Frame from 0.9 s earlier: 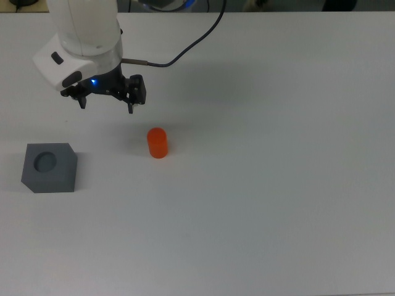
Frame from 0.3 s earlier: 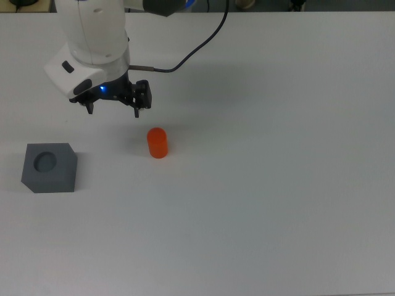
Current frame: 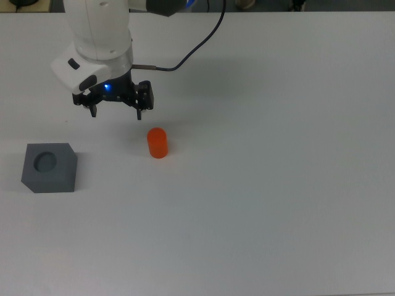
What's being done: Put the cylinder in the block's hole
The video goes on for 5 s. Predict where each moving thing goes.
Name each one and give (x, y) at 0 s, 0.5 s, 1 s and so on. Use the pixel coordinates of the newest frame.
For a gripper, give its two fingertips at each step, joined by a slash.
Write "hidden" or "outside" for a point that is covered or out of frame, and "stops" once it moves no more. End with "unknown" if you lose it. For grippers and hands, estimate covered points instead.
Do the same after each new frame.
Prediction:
orange cylinder: (157, 143) (157, 143) (157, 143) (157, 150) (155, 156) (125, 159) (58, 151) (30, 146) (32, 148) (37, 154) (51, 160)
gripper: (97, 114)/(138, 117) (128, 126)/(166, 124) (137, 134)/(172, 131) (145, 144)/(165, 142) (147, 148)/(166, 146) (121, 151)/(142, 152) (41, 138)/(63, 144) (20, 132)/(42, 138) (23, 136)/(44, 142) (28, 137)/(51, 143) (26, 135)/(61, 143)

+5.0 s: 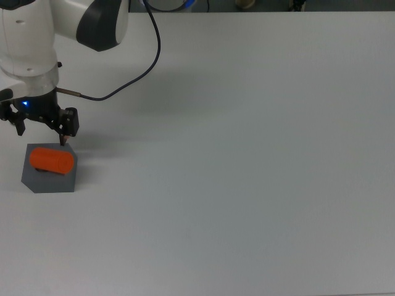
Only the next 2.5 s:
gripper: (24, 134)/(62, 143) (25, 134)/(67, 143) (34, 138)/(76, 147) (30, 137)/(73, 146) (44, 114)/(88, 121) (83, 115)/(127, 117)

